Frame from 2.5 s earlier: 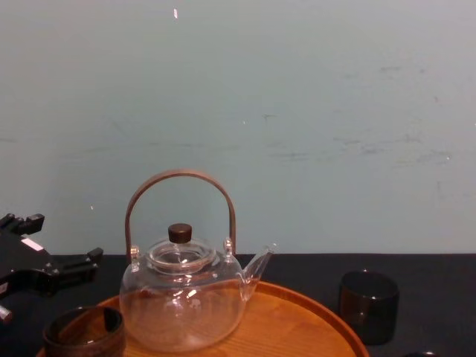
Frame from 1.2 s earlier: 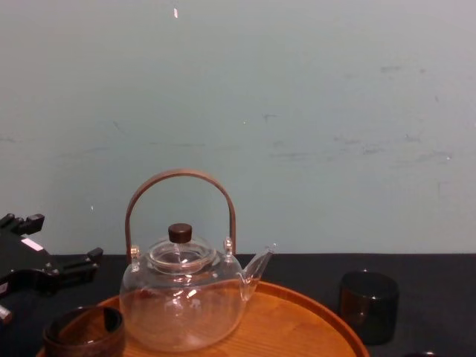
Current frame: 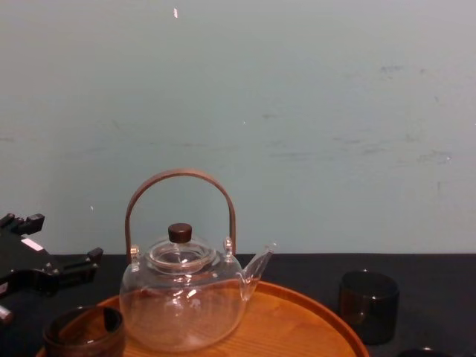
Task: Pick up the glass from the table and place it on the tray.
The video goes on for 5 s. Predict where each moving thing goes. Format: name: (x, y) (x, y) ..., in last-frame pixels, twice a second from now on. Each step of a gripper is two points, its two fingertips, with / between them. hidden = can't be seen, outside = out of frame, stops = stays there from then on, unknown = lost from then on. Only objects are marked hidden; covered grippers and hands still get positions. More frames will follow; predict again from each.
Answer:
dark tinted glass: (423, 354) (423, 353) (424, 353) (435, 335) (391, 333) (347, 332) (303, 330) (291, 338) (279, 345) (269, 351) (269, 352)
right gripper: outside outside outside (414, 352)/(450, 320) (370, 352)/(404, 315) (326, 351)/(359, 311) (282, 351)/(313, 306) (274, 353)/(303, 323) (265, 355)/(293, 340) (259, 356)/(285, 354) (257, 356)/(286, 353)

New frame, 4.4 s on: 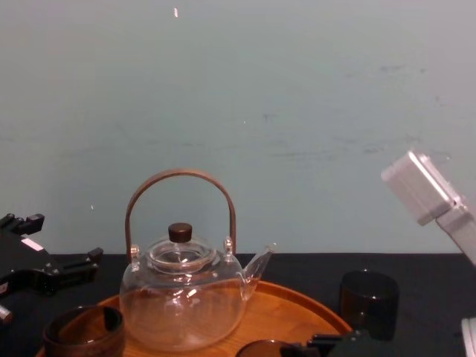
right gripper: (259, 356)/(285, 354) (257, 356)/(286, 354) (256, 356)/(287, 353) (264, 356)/(297, 352) (309, 356)/(342, 349) (354, 356)/(387, 346) (414, 347)/(448, 316) (413, 325)/(453, 301) (395, 309)/(439, 290) (377, 305)/(424, 285) (364, 304)/(411, 285)

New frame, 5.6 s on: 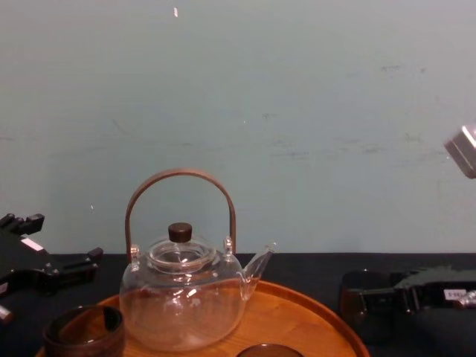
dark tinted glass: (369, 306) (369, 306) (369, 306) (369, 306) (376, 286) (353, 269) (324, 267) (298, 290) (292, 306) (293, 317) (295, 321)
right gripper: (348, 300)/(393, 280) (343, 297)/(387, 278) (342, 297)/(385, 278) (344, 297)/(385, 279) (353, 274)/(394, 257) (333, 260)/(370, 238) (306, 260)/(341, 233) (279, 282)/(312, 254) (272, 299)/(306, 270) (273, 311)/(307, 282) (273, 316)/(308, 286)

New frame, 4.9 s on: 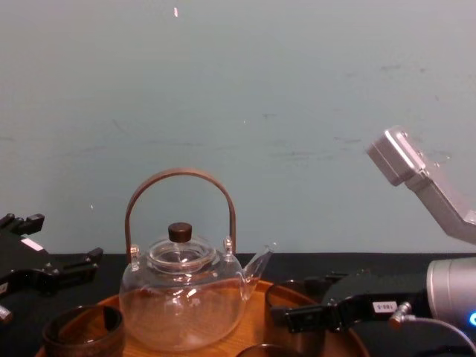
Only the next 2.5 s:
right gripper: (274, 316)/(308, 286) (272, 318)/(309, 284) (293, 311)/(328, 277) (315, 304)/(347, 271) (373, 270)/(407, 243) (417, 248)/(463, 231)

